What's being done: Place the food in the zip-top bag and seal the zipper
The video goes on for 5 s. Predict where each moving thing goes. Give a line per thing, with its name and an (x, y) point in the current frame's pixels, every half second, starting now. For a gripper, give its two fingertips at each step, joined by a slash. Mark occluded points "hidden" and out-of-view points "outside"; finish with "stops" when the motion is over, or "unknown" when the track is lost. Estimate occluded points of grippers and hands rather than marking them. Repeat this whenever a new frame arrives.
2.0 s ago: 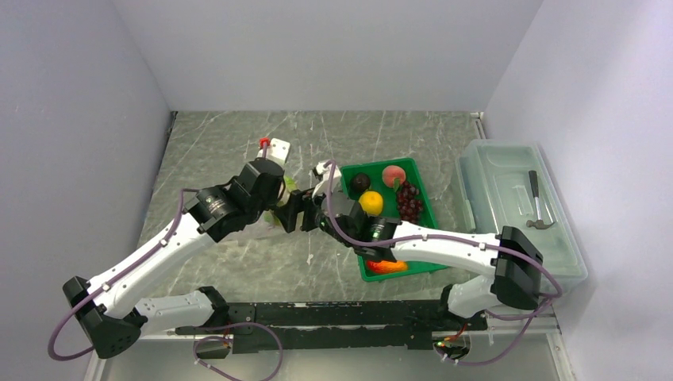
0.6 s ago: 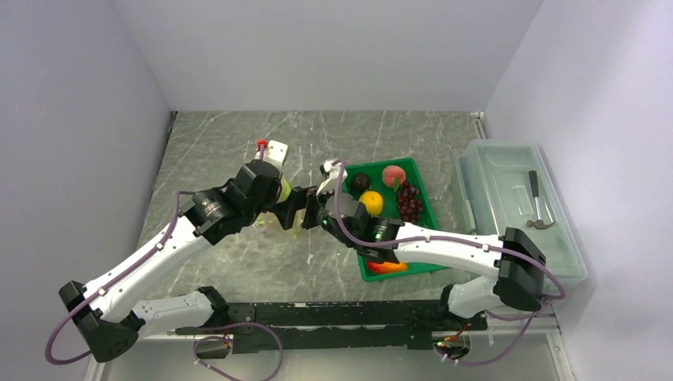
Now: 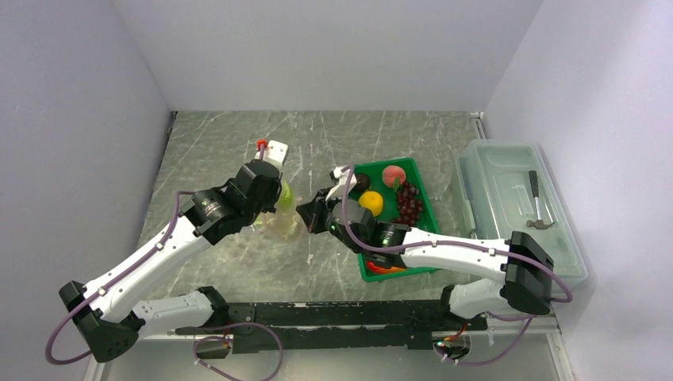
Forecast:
clear zip-top bag: (277, 215) (272, 214) (227, 190) (239, 201) (269, 210) (278, 214) (279, 214) (280, 214) (279, 214) (279, 214) (286, 207)
robot's right gripper: (298, 208)/(298, 208) (292, 218)/(292, 218) (269, 212)/(269, 212) (273, 206)/(273, 206) (276, 205)/(276, 205) (289, 194)/(292, 194) (309, 216)/(318, 216) (303, 225)/(312, 225) (301, 227)/(308, 227) stops

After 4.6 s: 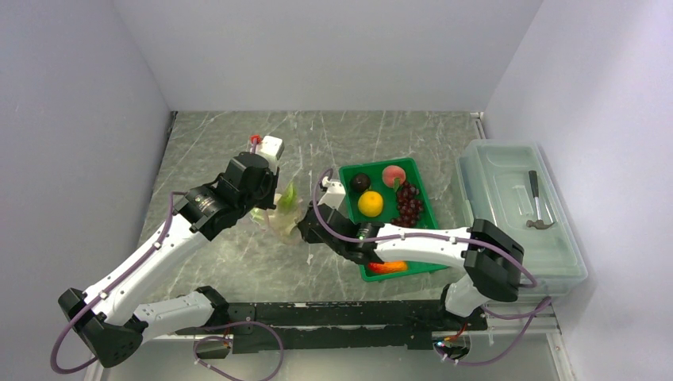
clear zip-top bag: (280, 214) (289, 204) (293, 185) (293, 165) (297, 181) (292, 184) (288, 187) (284, 189) (283, 183) (282, 177) (281, 173)
white cauliflower with green leaves: (282, 213) (292, 203) (295, 185) (292, 166) (294, 184) (288, 190) (283, 197) stops
robot's left gripper: (274, 190)/(274, 190) (274, 190)/(274, 190) (275, 177)/(275, 177) (264, 158)/(264, 158) (264, 174)/(264, 174) (268, 164)/(268, 164) (255, 141)/(255, 141) (251, 170)/(251, 170) (254, 164)/(254, 164) (261, 159)/(261, 159) (261, 158)/(261, 158)
robot's right gripper: (300, 225)/(302, 225) (310, 219)/(310, 219) (318, 183)/(318, 183) (322, 167)/(322, 167) (331, 174)/(331, 174) (338, 162)/(338, 162) (329, 150)/(329, 150) (321, 180)/(321, 180) (324, 172)/(335, 171) (349, 166)/(373, 166) (366, 191)/(396, 192)

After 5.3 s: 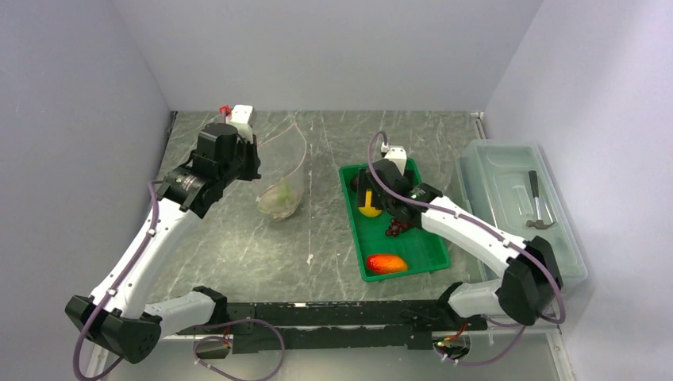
yellow lemon: (370, 203) (370, 203) (371, 203) (372, 199) (367, 176) (332, 150) (297, 141) (281, 145) (283, 162) (280, 158) (277, 152)
robot's right gripper: (363, 196)/(394, 197) (360, 200)/(389, 202) (360, 206)/(387, 208) (362, 202)/(382, 205) (362, 177)/(384, 180) (323, 148)/(348, 146) (288, 151)/(313, 144) (271, 155)/(296, 148) (277, 167)/(302, 160) (280, 161)/(304, 156) (272, 150)/(296, 146)

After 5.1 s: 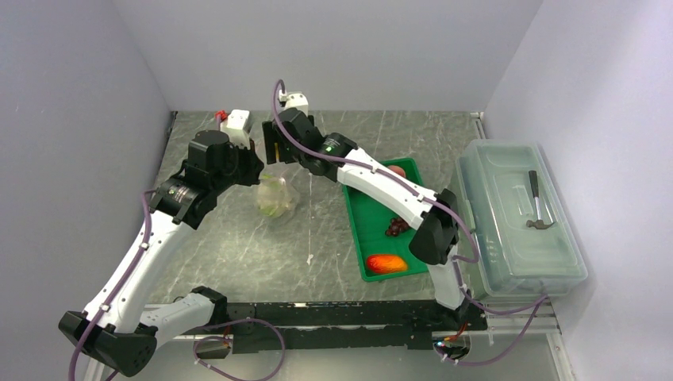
white cauliflower with green leaves: (274, 196) (274, 199) (275, 200) (275, 200) (275, 200) (273, 199) (270, 198) (270, 199) (279, 216) (279, 224) (280, 227)
yellow lemon: (277, 150) (271, 168) (270, 175) (271, 177) (272, 179) (273, 182) (274, 183) (273, 184) (261, 189) (266, 190) (274, 190)
robot's left gripper: (263, 164)/(263, 164) (263, 164)/(263, 164) (263, 164)/(263, 164) (263, 164)/(263, 164) (263, 164)/(263, 164) (262, 164)/(262, 164) (262, 165)/(262, 165) (262, 164)/(262, 164) (249, 160)/(249, 160) (235, 164)/(235, 164) (254, 164)/(254, 164)
robot's right gripper: (270, 151)/(297, 147) (268, 153)/(298, 147) (280, 150)/(311, 144) (304, 164)/(334, 156) (301, 219)/(326, 207) (280, 218)/(304, 210) (270, 210)/(293, 201) (284, 200)/(284, 200) (284, 196)/(284, 196) (305, 223)/(305, 223) (302, 227)/(304, 226)

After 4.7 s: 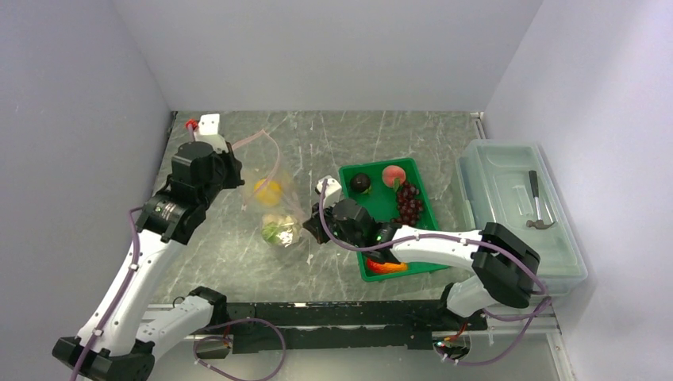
clear zip-top bag: (269, 188) (278, 189) (266, 156) (271, 166) (276, 177) (282, 188) (275, 184) (271, 186) stops
white cauliflower with green leaves: (279, 229) (282, 225) (252, 179) (261, 179) (271, 181) (280, 182) stops
yellow lemon: (268, 192) (279, 188) (266, 152) (274, 165) (283, 178) (291, 191) (285, 194) (280, 198) stops
robot's left gripper: (240, 163)/(240, 163) (260, 162)/(260, 162) (257, 131)/(257, 131) (270, 183)/(270, 183) (267, 139)/(267, 139) (267, 180)/(267, 180) (262, 166)/(262, 166) (259, 170)/(259, 170) stops
robot's right gripper: (304, 224)/(304, 224) (298, 231)/(313, 222) (318, 213)/(337, 201) (320, 222)/(339, 210) (321, 222)/(340, 209) (322, 224)/(341, 211) (339, 213)/(367, 204) (356, 189)/(385, 186) (352, 184)/(380, 186) (352, 175)/(377, 181) (351, 176)/(373, 181)

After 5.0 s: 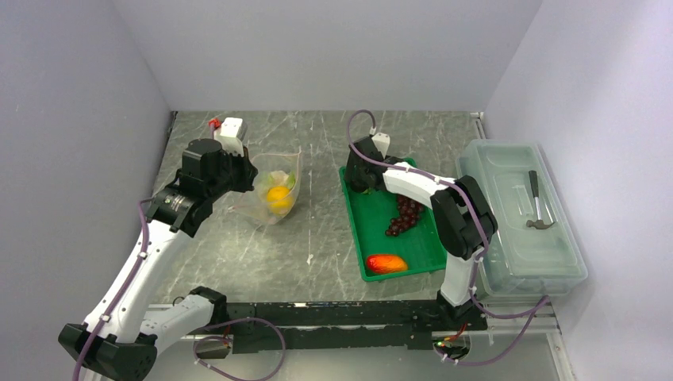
dark purple round fruit: (360, 183) (360, 183) (362, 184) (360, 170) (321, 168) (284, 165) (271, 168) (271, 172) hidden hidden (282, 181)
robot's right gripper: (351, 176)/(373, 181) (353, 179)/(368, 182) (358, 179)/(374, 183) (354, 165)/(372, 168) (317, 172)/(335, 168) (276, 165)/(295, 155) (262, 169)/(281, 159) (270, 170)/(290, 161) (277, 165)/(300, 157) (276, 164)/(304, 155) (286, 160)/(315, 151)

